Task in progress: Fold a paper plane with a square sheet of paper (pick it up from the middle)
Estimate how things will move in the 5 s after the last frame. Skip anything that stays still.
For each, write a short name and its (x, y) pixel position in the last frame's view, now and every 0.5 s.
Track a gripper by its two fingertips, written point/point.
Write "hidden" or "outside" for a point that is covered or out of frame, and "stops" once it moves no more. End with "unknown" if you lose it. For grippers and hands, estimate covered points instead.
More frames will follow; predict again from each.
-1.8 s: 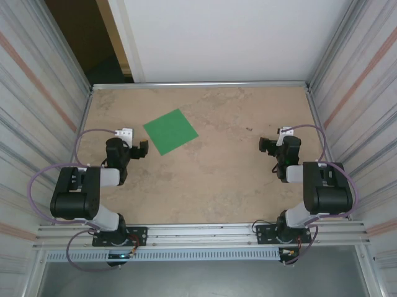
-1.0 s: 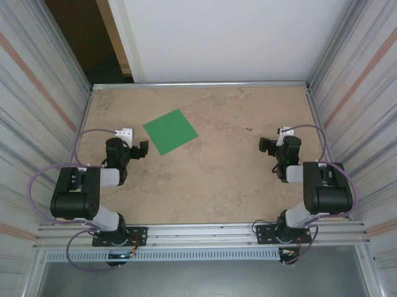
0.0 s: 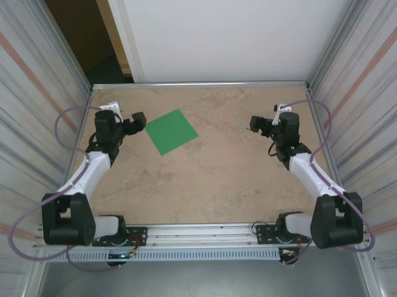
green paper sheet: (171, 131) (171, 131) (171, 131) (182, 142) (193, 158) (195, 161) stops
robot's left gripper: (122, 121)/(142, 116) (162, 128)/(176, 118) (168, 133)/(182, 125) (181, 147)/(196, 142) (187, 159)/(202, 157) (174, 159)/(188, 152) (175, 161)/(188, 154) (178, 156)/(192, 149) (178, 160)/(192, 152) stops
robot's right gripper: (256, 118)/(277, 121) (240, 122)/(256, 131) (233, 124)/(248, 134) (230, 128)/(245, 137) (213, 140)/(223, 145) (197, 142)/(206, 146) (200, 147)/(209, 151) (207, 141)/(215, 146) (207, 153)/(216, 157) (207, 156)/(216, 159) (203, 154)/(211, 158)

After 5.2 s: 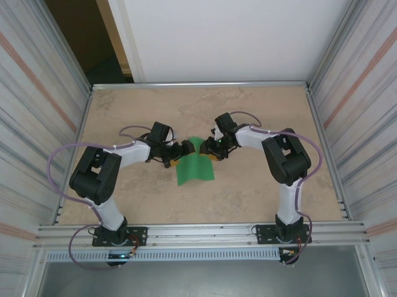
green paper sheet: (195, 160) (192, 160) (190, 161) (187, 155) (185, 138) (193, 127) (193, 128) (193, 130) (194, 132) (197, 135) (206, 137)
robot's left gripper: (180, 162)/(194, 153) (180, 162)/(193, 155) (179, 163)/(190, 158) (179, 162)/(185, 161) (186, 135)/(190, 133) (193, 125)/(195, 123) (191, 126)/(193, 123) (188, 130)/(190, 127) (188, 133)/(190, 130) (182, 144)/(189, 136) (167, 146)/(177, 136)
robot's right gripper: (200, 154)/(208, 157) (196, 155)/(202, 158) (195, 155)/(201, 158) (205, 149)/(211, 153) (210, 130)/(219, 139) (203, 124)/(210, 133) (197, 124)/(201, 131) (202, 123)/(204, 127) (204, 128)/(204, 128) (209, 128)/(209, 128) (204, 125)/(204, 125)

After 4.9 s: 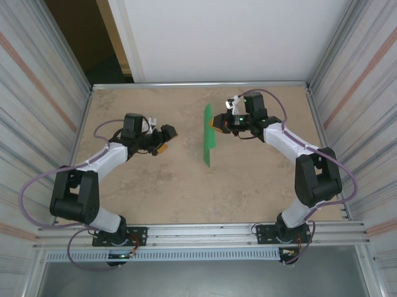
green paper sheet: (208, 134) (196, 148) (197, 151) (198, 153) stops
robot's left gripper: (168, 145)/(178, 135) (168, 155)/(178, 144) (181, 158)/(193, 150) (186, 156)/(195, 151) (187, 156)/(195, 152) (186, 157)/(194, 155) (186, 159)/(195, 155) stops
robot's right gripper: (209, 125)/(209, 125) (197, 140)/(197, 140) (201, 144)/(201, 144) (202, 148)/(203, 148) (203, 150)/(204, 150) (209, 145)/(215, 149) (214, 143)/(222, 148) (214, 143)/(222, 149) (214, 144)/(222, 150) (214, 145)/(222, 150) (213, 149)/(219, 153)

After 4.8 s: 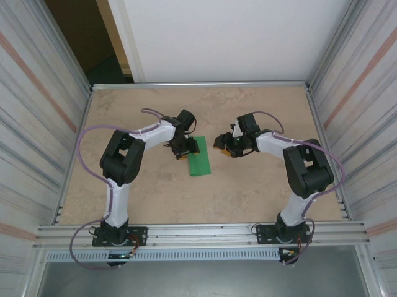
robot's left gripper: (185, 161)/(195, 158) (185, 161)/(195, 158) (185, 161)/(195, 158) (186, 158)/(196, 155) (185, 139)/(194, 136) (199, 153)/(203, 152) (199, 154)/(203, 153) (193, 158)/(197, 157) (181, 160)/(184, 158) (195, 154)/(198, 153) (181, 149)/(184, 147)
robot's right gripper: (214, 146)/(221, 151) (206, 152)/(209, 154) (203, 155)/(203, 155) stops

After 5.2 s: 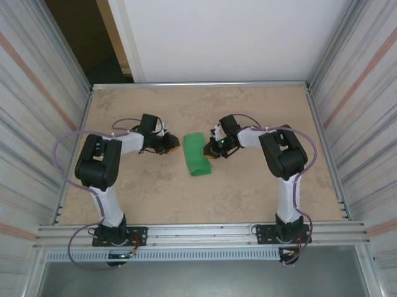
green paper sheet: (196, 154) (196, 155) (188, 150) (186, 150) (200, 163) (204, 167) stops
robot's left gripper: (178, 147)/(180, 145) (194, 149)/(197, 147) (180, 144)/(183, 142) (185, 147)/(187, 145) (199, 160)/(202, 159) (203, 163)/(205, 163) (202, 152)/(204, 152) (197, 151)/(199, 150) (192, 151)/(194, 150) stops
robot's right gripper: (204, 156)/(204, 156) (204, 156)/(204, 156) (204, 156)/(204, 156) (210, 156)/(210, 156) (212, 157)/(212, 157) (210, 162)/(210, 162) (211, 162)/(211, 162) (210, 161)/(210, 161) (210, 160)/(210, 161) (209, 150)/(210, 151) (209, 157)/(209, 157)

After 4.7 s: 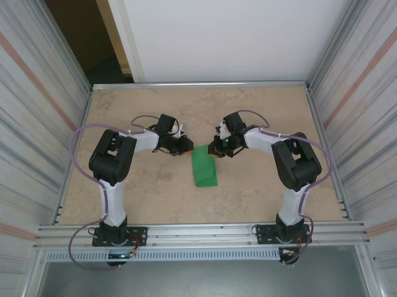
robot's left gripper: (192, 151)/(194, 150) (192, 151)/(194, 150) (196, 142)/(198, 141) (198, 158)/(200, 157) (190, 153)/(192, 151) (189, 146)/(191, 145) (192, 148)/(195, 147) (185, 141)/(187, 140) (197, 169)/(198, 168) (194, 176)/(196, 175) (189, 175)/(191, 174)

